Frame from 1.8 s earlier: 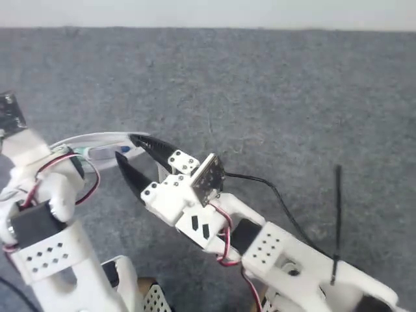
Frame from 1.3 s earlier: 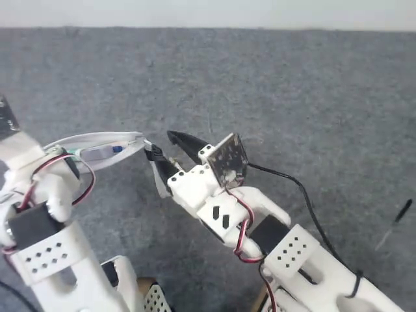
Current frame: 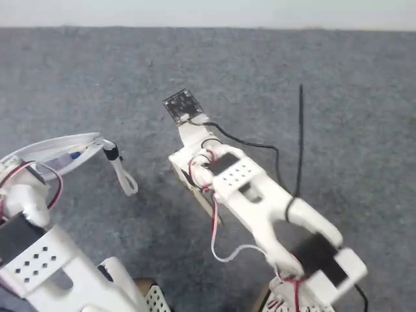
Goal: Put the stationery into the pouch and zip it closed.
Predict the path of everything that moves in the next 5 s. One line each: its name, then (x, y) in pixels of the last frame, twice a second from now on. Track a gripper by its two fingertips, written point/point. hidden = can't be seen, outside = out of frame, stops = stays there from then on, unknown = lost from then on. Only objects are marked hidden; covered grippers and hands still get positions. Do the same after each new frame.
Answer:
translucent white zipper pouch: (51, 161) (51, 161) (51, 161) (51, 160) (52, 160) (52, 160) (61, 157) (87, 152) (112, 148) (121, 147) (121, 147)
beige pen: (195, 192) (194, 191) (193, 191) (194, 193) (198, 196) (207, 197) (211, 193) (208, 173) (211, 150) (223, 137) (206, 137)
green and white glue pen: (49, 166) (49, 166) (49, 166) (50, 166) (51, 166) (51, 166) (58, 161) (82, 152) (106, 145) (115, 144) (115, 144)
blue pen: (58, 162) (58, 162) (58, 162) (59, 162) (60, 162) (60, 162) (67, 157) (91, 149) (116, 144) (125, 144) (125, 144)
left gripper: (21, 164)/(25, 163) (21, 164)/(25, 163) (21, 164)/(25, 163) (22, 164)/(26, 163) (23, 163)/(27, 162) (23, 163)/(27, 162) (31, 159)/(35, 158) (55, 149)/(59, 149) (79, 142)/(83, 142) (88, 140)/(92, 140) (88, 140)/(92, 140)
right gripper: (177, 174)/(200, 159) (174, 178)/(196, 163) (171, 178)/(191, 164) (173, 176)/(187, 167) (178, 174)/(185, 169) (183, 172)/(190, 166) (193, 168)/(201, 163) (201, 158)/(210, 153) (212, 144)/(224, 138) (235, 143)/(246, 137) (221, 149)/(233, 140)

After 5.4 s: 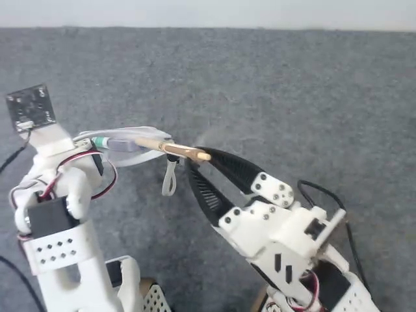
translucent white zipper pouch: (121, 147) (121, 147) (121, 147) (124, 148) (122, 147) (118, 148) (112, 150) stops
beige pen: (173, 149) (161, 147) (135, 153) (132, 147) (131, 148) (127, 149) (121, 151) (120, 151) (119, 152) (119, 156) (120, 157)
green and white glue pen: (115, 144) (115, 144) (115, 144) (117, 144) (115, 143) (112, 144) (107, 146) (107, 146) (106, 146) (105, 149) (106, 144)
left gripper: (88, 140)/(92, 140) (88, 140)/(92, 140) (88, 140)/(92, 140) (91, 140)/(95, 140) (88, 141)/(92, 141) (84, 142)/(88, 142) (78, 144)/(82, 144) (78, 144)/(82, 144) (77, 144)/(81, 144) (77, 144)/(81, 144) (82, 142)/(86, 142)
right gripper: (187, 157)/(197, 148) (170, 150)/(179, 141) (142, 157)/(151, 149) (139, 160)/(163, 136) (158, 170)/(186, 143) (160, 176)/(185, 148) (157, 169)/(180, 143) (152, 165)/(173, 143) (153, 157)/(164, 142) (156, 161)/(162, 152) (159, 178)/(164, 171)

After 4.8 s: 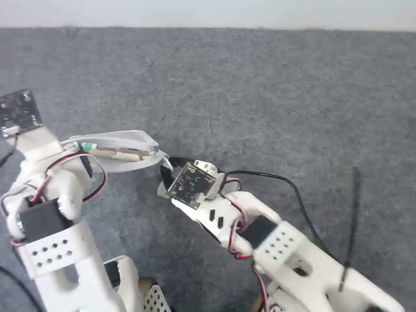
translucent white zipper pouch: (110, 153) (116, 148) (136, 147) (167, 152) (186, 161) (201, 164) (206, 179) (208, 187) stops
beige pen: (118, 155) (123, 160) (140, 167) (156, 172) hidden (199, 171) (209, 189) (214, 198) stops
green and white glue pen: (105, 148) (109, 136) (134, 127) (171, 130) (189, 143) (199, 148) (205, 159) (207, 164) stops
blue pen: hidden hidden hidden hidden (173, 151) (188, 150) (194, 162) (198, 168) stops
pastel blue and peach pen: hidden hidden hidden hidden hidden (180, 154) (186, 166) (190, 173) stops
left gripper: (77, 144)/(81, 144) (93, 137)/(98, 137) (130, 144)/(134, 144) (169, 164)/(174, 165) (160, 168)/(178, 181) (121, 159)/(150, 177) (128, 160)/(157, 178) (109, 147)/(143, 158) (75, 146)/(111, 147) (49, 144)/(87, 139) (47, 145)/(85, 139)
right gripper: (161, 166)/(166, 159) (153, 204)/(158, 195) (148, 227)/(153, 217) (148, 229)/(151, 220) (149, 228)/(153, 219) (165, 205)/(170, 198) (188, 182)/(192, 177) (199, 172)/(203, 168) (194, 213)/(200, 208) (192, 246)/(199, 240) (196, 259)/(202, 252)

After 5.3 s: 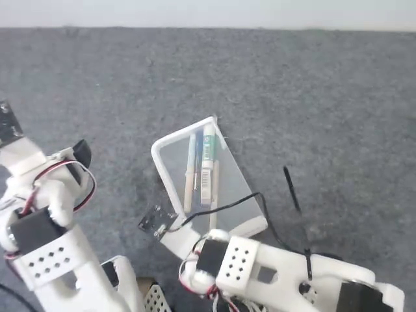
translucent white zipper pouch: (208, 187) (207, 181) (192, 129) (192, 129) (192, 129) (192, 129) (192, 129) (194, 123) (196, 116) (198, 111) (196, 102)
beige pen: (214, 198) (215, 193) (204, 141) (204, 141) (204, 141) (204, 141) (204, 141) (206, 133) (207, 124) (203, 113) (190, 116)
green and white glue pen: (207, 164) (206, 160) (186, 112) (186, 112) (186, 112) (186, 112) (186, 112) (187, 109) (188, 107) (189, 107) hidden
blue pen: (198, 168) (197, 164) (179, 118) (179, 118) (179, 118) (179, 118) (179, 118) (180, 116) (181, 113) (181, 114) hidden
pastel blue and peach pen: (190, 173) (190, 168) (174, 123) (174, 123) (174, 123) (174, 123) (174, 123) (174, 120) (174, 116) (173, 118) (174, 128)
left gripper: (46, 146)/(84, 139) (46, 146)/(84, 139) (46, 146)/(84, 139) (46, 147)/(84, 140) (47, 148)/(84, 142) (47, 148)/(85, 142) (47, 148)/(85, 142) (51, 147)/(89, 142) (55, 145)/(94, 141) (87, 136)/(127, 140) (131, 133)/(172, 147)
right gripper: (198, 265)/(203, 258) (202, 244)/(208, 237) (207, 180)/(214, 174) (199, 195)/(214, 184) (192, 209)/(214, 194) (197, 211)/(213, 200) (203, 212)/(212, 205) (208, 189)/(217, 183) (213, 165)/(222, 161) (213, 140)/(222, 135) (209, 122)/(220, 114)

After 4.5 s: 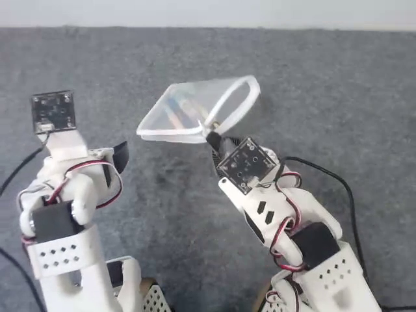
translucent white zipper pouch: (198, 111) (196, 102) (193, 102) (192, 98) (182, 90) (176, 86) (176, 86) (174, 86) (169, 85) stops
beige pen: (203, 113) (190, 116) (187, 118) (188, 118) hidden hidden hidden hidden hidden hidden hidden
pastel blue and peach pen: (173, 118) (174, 128) hidden hidden hidden hidden hidden hidden hidden hidden hidden
left gripper: (87, 136)/(127, 140) (131, 133)/(172, 147) (159, 128)/(197, 145) (164, 117)/(191, 130) (166, 108)/(178, 113) (163, 109)/(173, 113) (163, 109)/(173, 113) (161, 109)/(171, 113) (157, 109)/(166, 113) stops
right gripper: (213, 140)/(222, 135) (209, 122)/(220, 114) (197, 128)/(208, 119) (197, 129)/(208, 121) (200, 127)/(211, 120) (207, 110)/(218, 103) (211, 88)/(223, 82) (217, 66)/(229, 61) (232, 28)/(242, 24) (237, 27)/(250, 24) (215, 62)/(234, 55)

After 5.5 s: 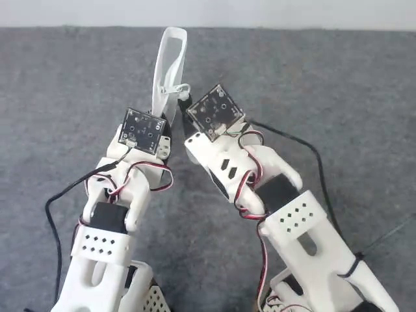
translucent white zipper pouch: (167, 84) (167, 84) (167, 84) (167, 84) (168, 84) (168, 84) (175, 89) (179, 94) (181, 100) (181, 105) (181, 106)
left gripper: (155, 109)/(164, 113) (155, 109)/(164, 113) (155, 109)/(164, 113) (155, 109)/(164, 113) (155, 109)/(164, 113) (155, 109)/(164, 113) (153, 113)/(179, 122) (149, 114)/(183, 125) (151, 113)/(183, 126) (156, 114)/(181, 126) (161, 117)/(177, 125)
right gripper: (180, 103)/(205, 89) (176, 103)/(201, 84) (172, 95)/(196, 76) (179, 92)/(188, 83) (182, 97)/(190, 90) (183, 109)/(192, 102) (184, 112)/(193, 105) (184, 121)/(193, 113) (186, 136)/(194, 128) (186, 143)/(193, 136) (185, 144)/(193, 137)

